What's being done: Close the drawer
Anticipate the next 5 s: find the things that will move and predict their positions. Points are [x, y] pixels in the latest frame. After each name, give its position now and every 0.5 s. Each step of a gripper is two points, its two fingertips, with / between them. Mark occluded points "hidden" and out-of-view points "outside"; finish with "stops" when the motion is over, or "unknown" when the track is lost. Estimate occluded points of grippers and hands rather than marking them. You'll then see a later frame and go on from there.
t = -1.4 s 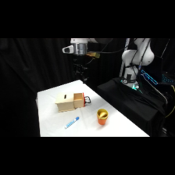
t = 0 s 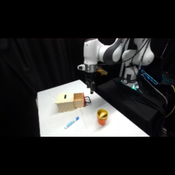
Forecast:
wooden drawer with red front and black handle: [80, 100] [80, 100] [80, 100] [80, 100] [80, 100] [79, 100] [78, 100] [75, 100] [71, 101] [68, 101] [68, 101]
gripper: [88, 88]/[92, 93] [89, 92]/[92, 98] [88, 95]/[89, 102] [89, 98]/[89, 104] [88, 100]/[88, 106] [87, 101]/[86, 108] [85, 101]/[85, 107] [82, 101]/[82, 107] [77, 100]/[77, 107] [75, 100]/[74, 107] [75, 99]/[75, 105]

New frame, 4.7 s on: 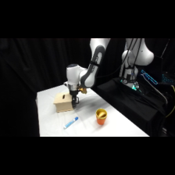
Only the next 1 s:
gripper: [75, 100]/[74, 106] [75, 97]/[76, 103] [75, 88]/[76, 93]

